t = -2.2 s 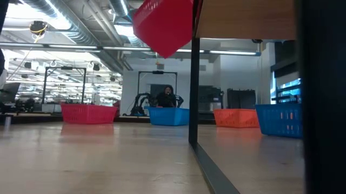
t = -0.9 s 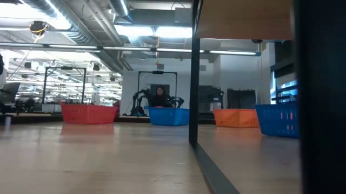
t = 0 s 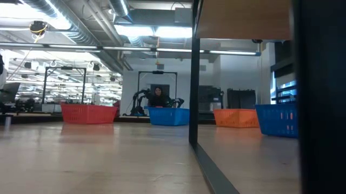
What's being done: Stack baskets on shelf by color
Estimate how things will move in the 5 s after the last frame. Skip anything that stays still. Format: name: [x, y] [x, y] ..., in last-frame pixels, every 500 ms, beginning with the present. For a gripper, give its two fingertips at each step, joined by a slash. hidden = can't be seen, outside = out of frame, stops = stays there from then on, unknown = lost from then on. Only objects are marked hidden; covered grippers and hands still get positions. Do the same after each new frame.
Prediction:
black robot gripper: outside outside outside outside outside outside outside outside [119, 18]/[125, 15] [130, 43]/[136, 40] [154, 71]/[157, 69]

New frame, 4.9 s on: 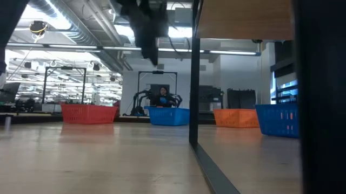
blue plastic basket: [169, 116] [169, 116] [169, 116] [169, 116] [169, 116] [169, 116] [163, 111] [167, 79] [178, 49] [186, 33] [190, 29]
black robot gripper: [155, 66]/[157, 65] [153, 88]/[156, 87] [153, 102]/[156, 99] [153, 108]/[157, 103] [151, 112]/[156, 110] [150, 115]/[153, 113] [146, 108]/[148, 106] [152, 79]/[154, 78] [167, 54]/[169, 53] [178, 40]/[180, 39] [182, 37]/[183, 35]

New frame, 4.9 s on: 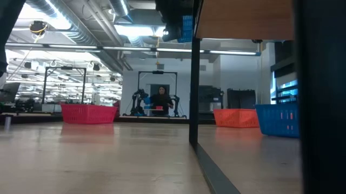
blue plastic basket: [190, 29] [191, 30] [191, 31] [191, 30] [190, 30] [191, 30] [193, 29] [194, 28] [196, 27] [200, 27] [206, 28]
black robot gripper: [182, 37]/[183, 36] [182, 36]/[184, 35] [182, 36]/[184, 35] [182, 36]/[183, 35] [182, 37]/[183, 36] [182, 36]/[184, 35] [184, 35]/[185, 34] [186, 34]/[187, 33] [188, 34]/[190, 32] [190, 31]/[194, 28] [191, 25]/[198, 22]

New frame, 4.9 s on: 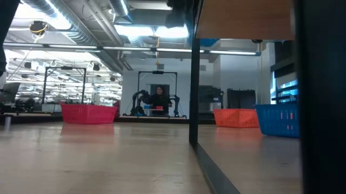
black robot gripper: [191, 27]/[197, 24] [191, 18]/[201, 15] outside outside [150, 4]/[155, 1] [152, 8]/[156, 4] stops

